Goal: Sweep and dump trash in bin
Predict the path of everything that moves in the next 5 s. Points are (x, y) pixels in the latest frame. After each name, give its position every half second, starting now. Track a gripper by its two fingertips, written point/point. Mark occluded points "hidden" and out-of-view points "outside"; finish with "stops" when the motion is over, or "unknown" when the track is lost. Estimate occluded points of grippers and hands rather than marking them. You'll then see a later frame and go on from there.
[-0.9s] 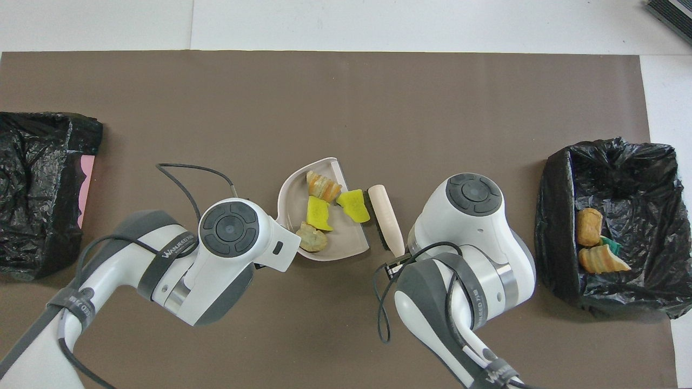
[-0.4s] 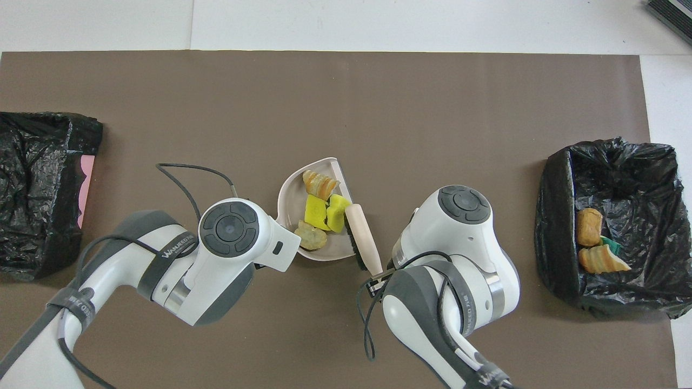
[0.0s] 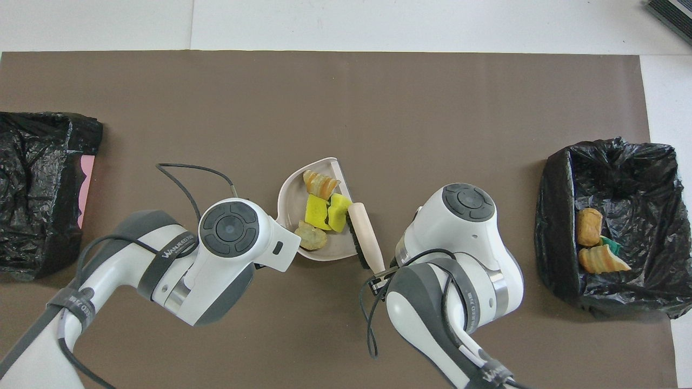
beige dustpan: (314, 215) (314, 215) (289, 207) (238, 202) (165, 202) (32, 198) hidden hidden hidden hidden hidden
beige hand brush: (379, 266) (403, 261) (411, 258) (399, 264) (377, 281) (335, 317) (323, 318) stops
striped croissant piece: (320, 184) (324, 184) (306, 178) (263, 171) (195, 171) (50, 161) hidden hidden (2, 176) stops
yellow sponge block: (316, 211) (319, 212) (297, 206) (247, 201) (175, 202) (33, 199) hidden hidden hidden hidden hidden
yellow sponge chunk: (338, 212) (348, 210) (327, 208) (273, 210) (202, 216) (65, 210) hidden (3, 202) (2, 209) stops
round tan bread piece: (310, 237) (310, 237) (284, 229) (231, 226) (159, 228) (23, 229) hidden hidden hidden hidden hidden
robot's left gripper: (258, 240)/(254, 227) (258, 239)/(254, 227) (228, 225)/(225, 212) (139, 217)/(138, 202) outside outside outside outside outside outside outside
robot's right gripper: (410, 289)/(400, 292) (422, 286)/(412, 291) (426, 286)/(414, 288) (405, 297)/(393, 298) (358, 340)/(346, 341) (333, 349)/(322, 350) (343, 329)/(304, 330) (373, 282)/(326, 279) (404, 241)/(355, 236) (473, 203)/(422, 206) (549, 170)/(494, 177)

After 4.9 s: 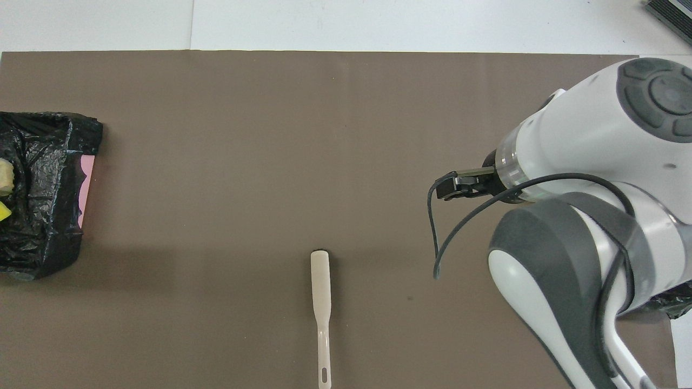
beige dustpan: hidden (15, 176) (69, 163) (214, 152) (304, 145) (325, 143) stops
robot's left gripper: outside outside (129, 204)/(114, 196) (258, 203)/(243, 200) (320, 189)/(307, 189) (333, 183)/(320, 184) (337, 177)/(305, 177) (306, 169)/(261, 170) (207, 181)/(151, 176) (98, 183)/(32, 178) (76, 182)/(6, 176)
robot's right gripper: (541, 173)/(486, 179) (596, 172)/(539, 174) (611, 169)/(553, 170) (654, 170)/(595, 164) (681, 171)/(622, 166) (690, 177)/(626, 173) outside/(635, 174) outside/(634, 175) outside/(634, 177) outside/(634, 183) outside/(634, 184)

